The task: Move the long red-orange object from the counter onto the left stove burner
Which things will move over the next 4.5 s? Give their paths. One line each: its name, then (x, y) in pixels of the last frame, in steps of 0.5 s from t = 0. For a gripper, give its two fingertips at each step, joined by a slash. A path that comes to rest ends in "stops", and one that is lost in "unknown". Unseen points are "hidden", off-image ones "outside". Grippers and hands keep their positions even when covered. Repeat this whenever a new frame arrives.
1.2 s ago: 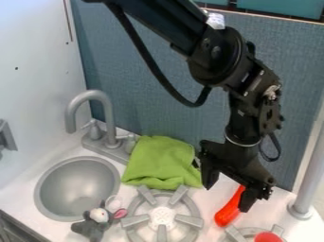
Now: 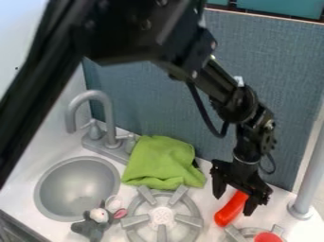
red-orange toy sausage: (233, 206) (233, 206) (228, 202) (214, 193) (193, 201) (171, 214) (162, 215) (160, 219) (155, 220) (150, 222)
black robot gripper: (218, 198)/(247, 215) (218, 206)/(243, 221) (214, 207)/(236, 220) (201, 199)/(224, 210) (180, 207)/(204, 218) (158, 219)/(181, 228) (151, 221)/(173, 229) (150, 222)/(174, 230) (145, 219)/(174, 227) (141, 216)/(174, 225)

